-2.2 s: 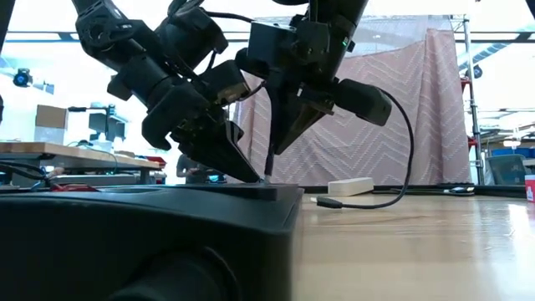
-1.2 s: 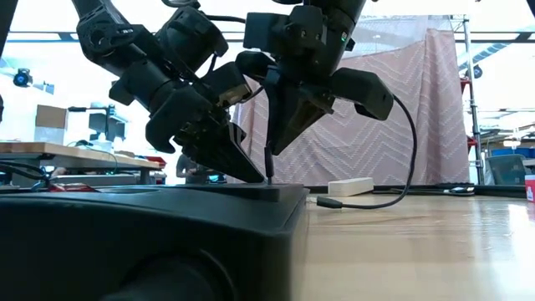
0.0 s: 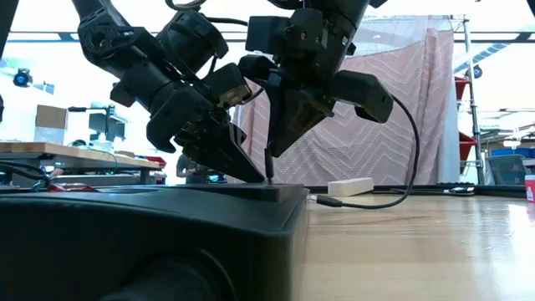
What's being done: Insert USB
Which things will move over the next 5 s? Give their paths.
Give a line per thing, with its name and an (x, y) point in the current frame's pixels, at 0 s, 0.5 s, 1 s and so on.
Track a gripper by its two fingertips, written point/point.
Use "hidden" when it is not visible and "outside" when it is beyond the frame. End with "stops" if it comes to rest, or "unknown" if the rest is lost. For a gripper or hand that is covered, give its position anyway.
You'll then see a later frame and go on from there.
black power strip: (157, 239) (157, 239) (158, 239) (159, 239) (155, 239) (149, 238) (144, 238) (138, 238) (149, 233) (189, 219) (228, 205)
black USB cable: (347, 144) (351, 148) (348, 145) (346, 143) (344, 145) (344, 147) (345, 145) (340, 145) (332, 149) (329, 158) (327, 168)
robot's left gripper: (256, 195)/(256, 195) (255, 196)/(255, 196) (255, 196)/(255, 196) (254, 196)/(254, 196) (253, 198)/(253, 198) (250, 201)/(250, 201) (252, 199)/(252, 199) (249, 185)/(249, 185) (233, 144)/(233, 144) (169, 73)/(169, 73) (182, 108)/(182, 108)
robot's right gripper: (284, 185)/(284, 185) (290, 190)/(290, 190) (285, 156)/(275, 152) (280, 158)/(272, 155) (271, 175)/(270, 174) (277, 175)/(271, 172) (275, 71)/(259, 73) (248, 132)/(231, 132) (253, 205)/(252, 204) (271, 198)/(271, 198) (278, 197)/(278, 197)

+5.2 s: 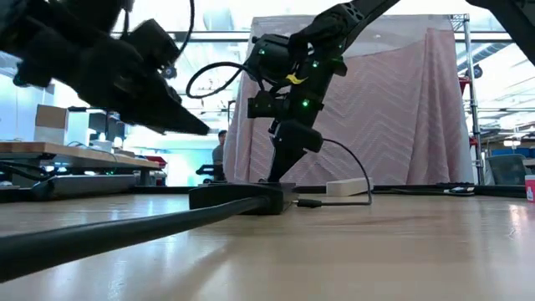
black power strip: (243, 199) (273, 200) (266, 201) (270, 201) stops
black USB cable: (326, 172) (343, 169) stops
robot's left gripper: (205, 128)/(205, 128) (247, 183)/(247, 183) (246, 175)/(246, 175) (254, 137)/(254, 137) (251, 52)/(251, 52) (242, 70)/(242, 70) stops
robot's right gripper: (278, 195)/(278, 195) (284, 150)/(284, 150) (330, 105)/(330, 105) (323, 124)/(323, 124) (390, 102)/(391, 105) (530, 130)/(502, 138) outside outside outside outside outside

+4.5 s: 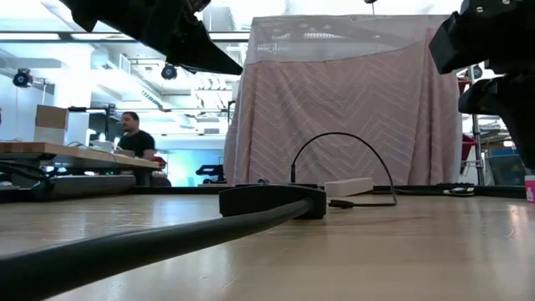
robot's left gripper: (241, 72)/(241, 72) (241, 71)/(241, 71) (241, 71)/(241, 71) (250, 48)/(250, 48) (253, 29)/(253, 29) (254, 23)/(254, 22) (253, 27)/(255, 20) (252, 29)/(254, 19) (252, 29)/(253, 20) (252, 23)/(252, 16) outside
robot's right gripper: outside outside outside outside outside outside outside outside outside outside (412, 5)/(412, 6)

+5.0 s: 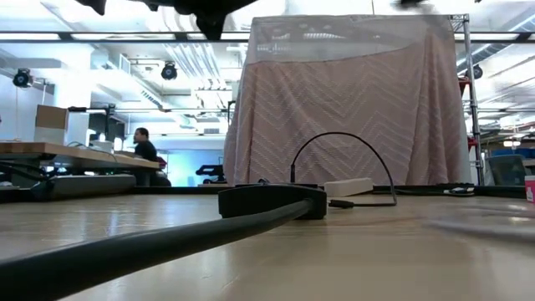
white braided USB cable: (489, 184) (410, 164) (406, 175) (404, 175) (403, 175) (401, 176) (400, 176) (400, 176) (398, 176) (387, 178) (377, 180)
robot's right gripper: (412, 5)/(412, 6) outside outside outside outside outside outside outside outside outside (423, 41)/(438, 45)

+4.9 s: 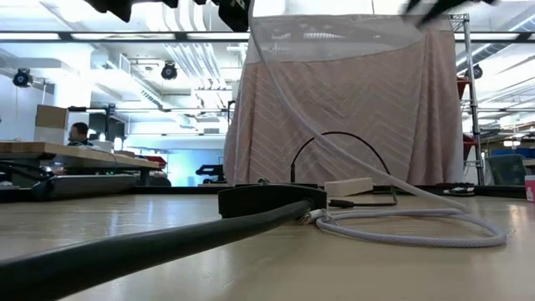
white braided USB cable: (377, 180) (375, 181) (374, 181) (372, 183) (370, 184) (368, 185) (357, 187) (359, 186) (364, 183) (372, 178) (357, 185)
red USB charger: (532, 189) (532, 189) (532, 189) (532, 189) (532, 189) (532, 189) (503, 142) hidden hidden hidden hidden
robot's left gripper: outside outside outside outside outside outside outside (264, 4)/(264, 4) outside outside outside
robot's right gripper: (400, 15)/(412, 23) (492, 112)/(504, 106) outside outside outside outside (517, 154)/(509, 153) outside outside outside outside

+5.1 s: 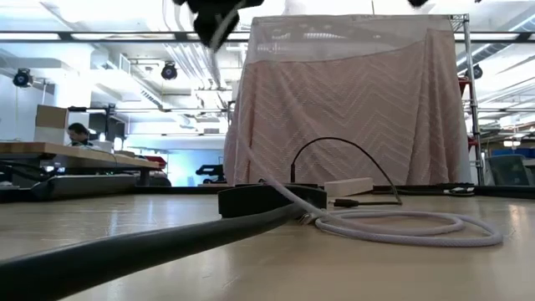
white braided USB cable: (353, 187) (343, 196) (339, 199) (341, 199) (341, 200) (341, 201) (342, 200) (348, 196) (361, 191) (335, 215) (318, 218)
red USB charger: hidden (311, 30) (311, 50) (312, 52) (305, 58) (299, 61) (298, 64) (307, 53) (341, 2) hidden hidden
robot's left gripper: outside (261, 75)/(261, 75) (257, 67)/(257, 67) (265, 71)/(265, 71) (262, 73)/(262, 73) (264, 71)/(264, 71) (271, 81)/(271, 81) (282, 67)/(282, 56) outside outside outside
robot's right gripper: outside (315, 44)/(304, 31) (314, 65)/(300, 46) (315, 70)/(300, 50) (306, 71)/(291, 52) (302, 77)/(287, 60) (297, 82)/(283, 67) (303, 75)/(291, 64) outside/(332, 6) outside outside

